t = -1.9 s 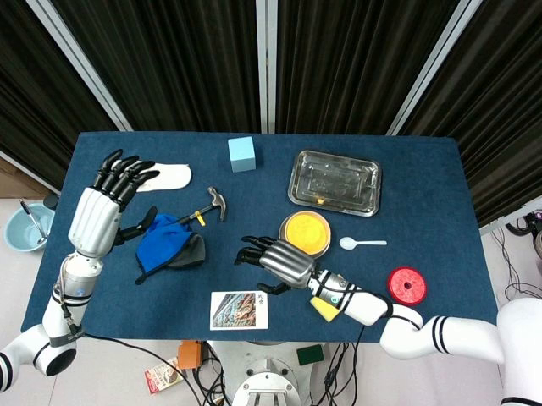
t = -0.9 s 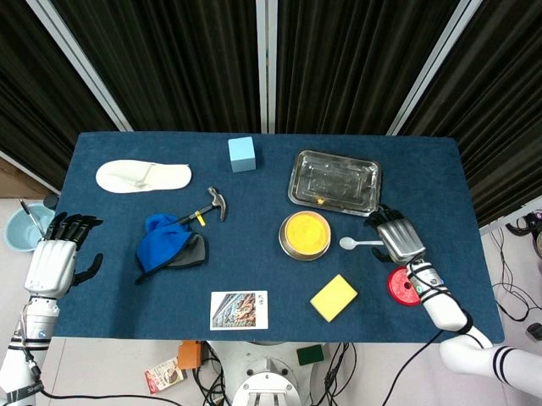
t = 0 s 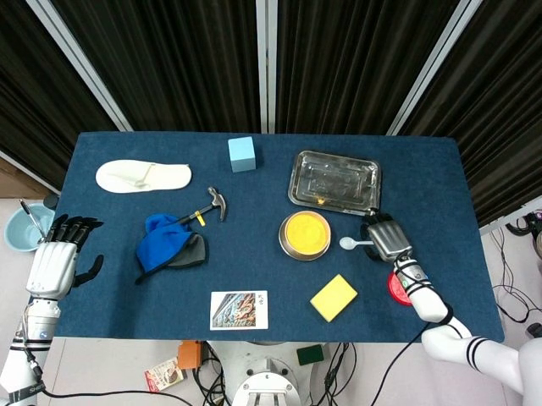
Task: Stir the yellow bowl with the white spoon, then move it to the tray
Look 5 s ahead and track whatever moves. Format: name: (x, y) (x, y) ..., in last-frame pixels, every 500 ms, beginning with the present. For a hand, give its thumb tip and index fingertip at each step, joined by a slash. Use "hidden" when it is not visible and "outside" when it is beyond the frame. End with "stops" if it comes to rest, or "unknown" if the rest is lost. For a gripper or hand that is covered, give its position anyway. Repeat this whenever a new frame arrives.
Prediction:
white plastic spoon: (362, 244) (365, 229) (328, 224) (316, 226) (317, 225) (317, 226) (317, 225) (316, 225) (315, 222) (320, 215) (317, 210)
left robot hand: (102, 256)/(102, 223) (98, 256)/(99, 223) (93, 258)/(93, 225) (89, 260)/(89, 227) (90, 261)/(89, 227) (90, 261)/(89, 228) (89, 261)/(88, 228) (89, 262)/(88, 229) (90, 262)/(89, 229) (93, 263)/(92, 230) (91, 266)/(91, 233)
right robot hand: (367, 248)/(363, 237) (372, 234)/(366, 222) (335, 226)/(324, 214) (321, 228)/(305, 215) (323, 226)/(311, 212) (322, 226)/(310, 213) (322, 225)/(309, 212) (321, 224)/(309, 212) (321, 221)/(309, 209) (325, 214)/(310, 204) (323, 207)/(307, 197)

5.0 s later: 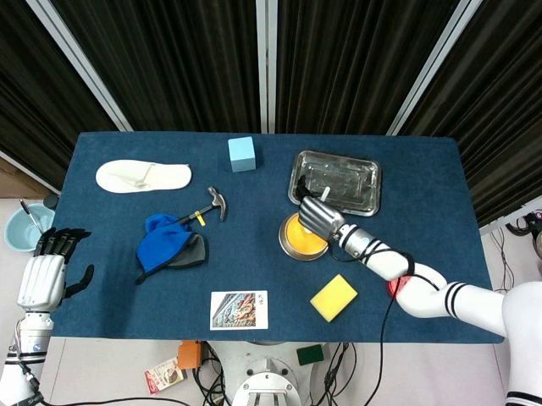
robot's right hand: (313, 196) (304, 199) (311, 203) (321, 197) (316, 194) (306, 191) (300, 201) (303, 203) (317, 195) (309, 198) (294, 198)

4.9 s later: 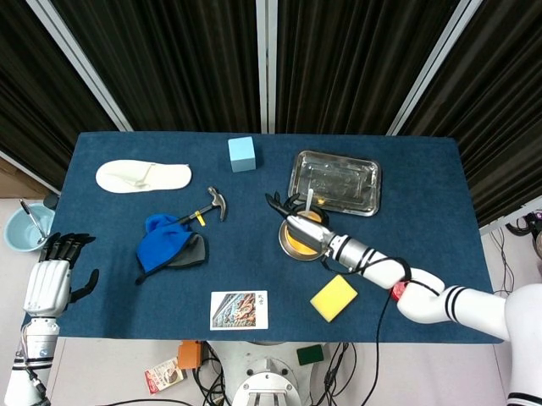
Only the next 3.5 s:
white plastic spoon: (307, 209) (309, 203) (308, 202) (307, 206) (321, 203) (340, 189) stops
right robot hand: (315, 209)/(303, 204) (316, 201)/(306, 199) (315, 201)/(305, 199) (315, 205)/(305, 202) (328, 204)/(318, 195) (349, 192)/(342, 176) (345, 194)/(340, 175) (341, 194)/(335, 168)

